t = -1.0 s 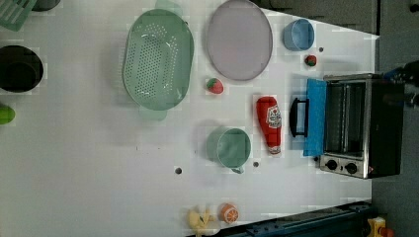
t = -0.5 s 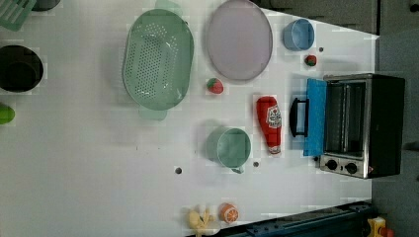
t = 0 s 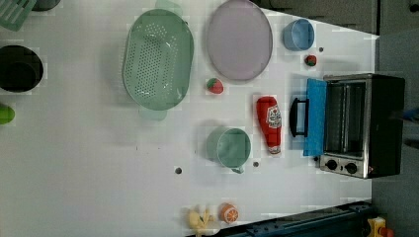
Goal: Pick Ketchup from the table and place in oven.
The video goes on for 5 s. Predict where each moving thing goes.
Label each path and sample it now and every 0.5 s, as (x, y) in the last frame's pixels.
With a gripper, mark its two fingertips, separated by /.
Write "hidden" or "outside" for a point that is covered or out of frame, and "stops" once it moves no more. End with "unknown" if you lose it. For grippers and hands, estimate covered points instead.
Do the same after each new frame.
red ketchup bottle: (270, 123) (270, 123) (270, 123) (275, 120) (288, 112) (301, 105) (316, 103) (332, 109) (332, 115) (337, 116) (339, 115)
robot gripper: (394, 115)/(403, 143) (355, 98)/(354, 129) (315, 102)/(315, 133) (299, 101)/(300, 129) (302, 100)/(303, 121) (304, 98)/(305, 113) (311, 100)/(313, 110) (327, 105)/(331, 114) (326, 109)/(331, 118) (332, 110)/(336, 119) (336, 99)/(339, 125)

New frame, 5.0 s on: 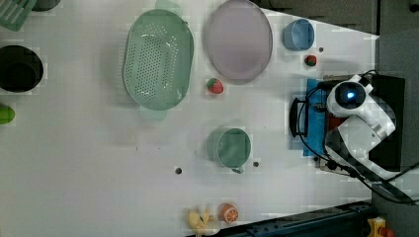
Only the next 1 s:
robot gripper: (335, 99)/(337, 126) (348, 96)/(355, 123) (361, 92)/(373, 120)

